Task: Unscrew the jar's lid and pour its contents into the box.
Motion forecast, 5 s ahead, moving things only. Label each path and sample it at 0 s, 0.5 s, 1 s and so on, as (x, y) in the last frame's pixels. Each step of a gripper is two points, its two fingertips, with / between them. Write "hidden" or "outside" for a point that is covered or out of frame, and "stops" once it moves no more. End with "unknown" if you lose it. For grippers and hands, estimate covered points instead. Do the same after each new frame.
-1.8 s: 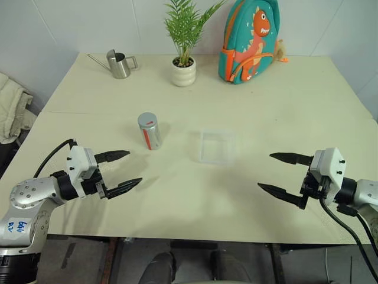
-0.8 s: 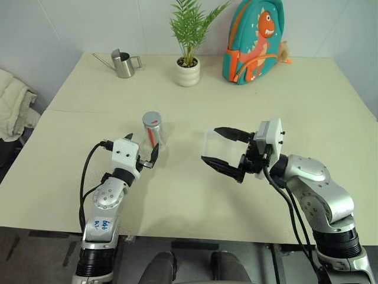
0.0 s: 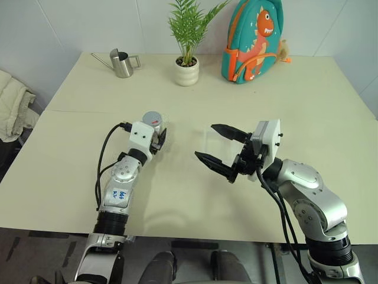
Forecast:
silver jar with red stripe: (154, 131) (168, 124) (181, 131) (189, 135) (192, 138) (187, 139) (182, 136) (183, 135) (182, 135) (182, 133) (182, 131)
grey lid with red arrow: (152, 119) (166, 111) (179, 116) (188, 119) (190, 121) (186, 122) (181, 120) (182, 118) (181, 118) (181, 116) (181, 115)
left gripper: (146, 123)/(167, 128) (166, 117)/(180, 125) (180, 124)/(191, 134) (190, 127)/(199, 141) (196, 128)/(202, 146) (193, 128)/(198, 147) (187, 126)/(193, 143) (189, 124)/(194, 141) (187, 124)/(192, 141) (187, 122)/(193, 139) (187, 121)/(193, 137)
right gripper: (211, 125)/(194, 152) (217, 87)/(195, 107) (197, 96)/(177, 117) (184, 104)/(169, 123) (177, 109)/(174, 132) (173, 104)/(173, 134) (173, 96)/(169, 129) (176, 94)/(170, 126) (183, 86)/(177, 118) (168, 94)/(161, 126) (172, 91)/(165, 122)

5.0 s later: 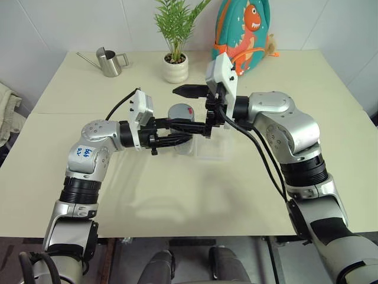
silver jar with red stripe: (182, 131) (181, 132) (181, 133) (182, 134) (180, 135) (175, 134) (175, 125) (183, 105) (196, 85) (217, 90) (220, 97)
grey lid with red arrow: (181, 115) (180, 116) (179, 116) (180, 117) (197, 113) (247, 127) (287, 158) hidden hidden hidden hidden
left gripper: (187, 121)/(193, 137) (186, 122)/(191, 138) (186, 123)/(191, 140) (186, 124)/(192, 140) (185, 125)/(191, 142) (181, 125)/(186, 140) (180, 117)/(186, 131) (188, 98)/(193, 110) (201, 81)/(206, 86) (222, 93)/(229, 89) (225, 103)/(232, 99)
right gripper: (172, 91)/(165, 122) (197, 88)/(190, 117) (196, 93)/(190, 121) (171, 103)/(167, 130) (189, 102)/(183, 120) (244, 117)/(233, 128) (287, 148)/(270, 155) (273, 143)/(257, 156) (261, 138)/(245, 155) (259, 137)/(242, 152) (256, 137)/(239, 151)

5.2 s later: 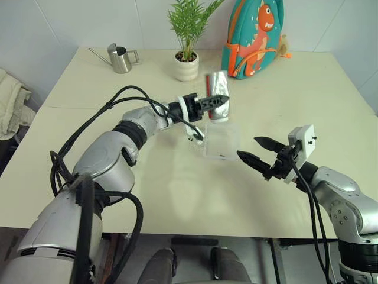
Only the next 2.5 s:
silver jar with red stripe: (218, 96) (164, 75) (104, 114) (87, 125) stops
left gripper: (224, 102)/(230, 98) (155, 69)/(174, 78) (91, 108)/(112, 110) (73, 124)/(102, 128) (66, 150)/(96, 153) (112, 137)/(130, 160)
right gripper: (253, 138)/(237, 151) (253, 138)/(238, 154) (252, 133)/(238, 151) (247, 133)/(233, 152) (242, 135)/(229, 156) (256, 130)/(243, 151)

